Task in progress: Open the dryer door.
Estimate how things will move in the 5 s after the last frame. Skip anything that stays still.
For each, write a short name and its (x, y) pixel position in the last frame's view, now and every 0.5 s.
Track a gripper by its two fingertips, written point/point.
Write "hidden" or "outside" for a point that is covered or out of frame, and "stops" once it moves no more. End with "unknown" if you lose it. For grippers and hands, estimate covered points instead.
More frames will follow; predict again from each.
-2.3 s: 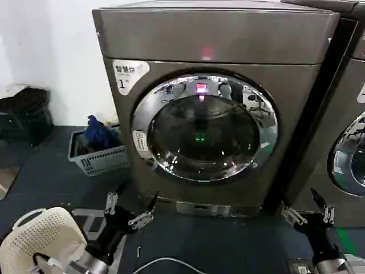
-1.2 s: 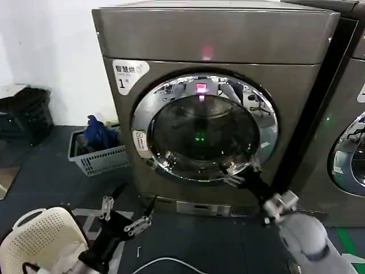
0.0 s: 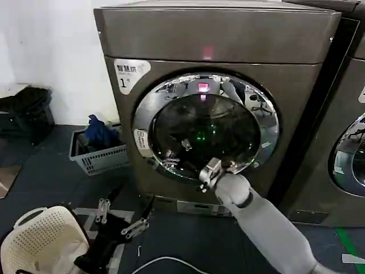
round chrome and glass dryer door: (206, 128) (208, 127) (207, 127) (206, 128) (204, 137) (201, 146) (204, 156) (207, 165) (211, 172) (215, 179) (224, 186)
left gripper: (123, 184)/(154, 196) (121, 184)/(153, 197) (120, 186)/(151, 199) (117, 187)/(148, 197) (102, 185)/(133, 196) (86, 183)/(117, 195) (77, 172)/(107, 183) (88, 161)/(114, 175) (130, 156)/(151, 177) (168, 160)/(186, 186) (193, 166)/(210, 194)
right gripper: (152, 154)/(170, 136) (143, 151)/(160, 136) (140, 152)/(155, 135) (134, 158)/(149, 139) (138, 180)/(148, 152) (143, 201)/(147, 166) (161, 223)/(161, 184) (186, 230)/(190, 189) (263, 217)/(269, 185) (349, 214)/(343, 192) outside

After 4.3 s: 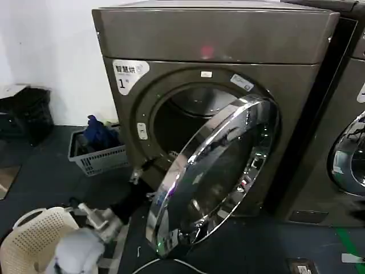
round chrome and glass dryer door: (212, 176) (221, 183) (238, 190) (290, 194) (324, 194) (333, 188) (336, 179) (338, 175) stops
left gripper: (157, 158)/(177, 183) (183, 164)/(201, 191) (211, 169)/(227, 198) (250, 174)/(266, 204) (284, 177)/(300, 210) (309, 176)/(324, 211) (312, 168)/(331, 199) (322, 168)/(346, 198) (292, 178)/(315, 211) (239, 184)/(258, 217) (188, 185)/(204, 214)

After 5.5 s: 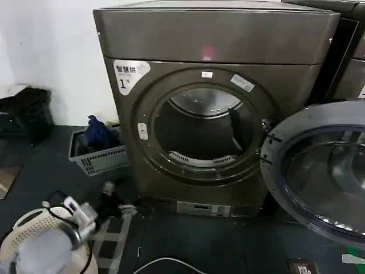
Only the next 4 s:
left gripper: (127, 178)/(151, 203) (86, 207)/(106, 222) (59, 229)/(81, 242) (40, 243)/(64, 249) (39, 242)/(65, 246) (38, 241)/(66, 242) (38, 241)/(67, 239) stops

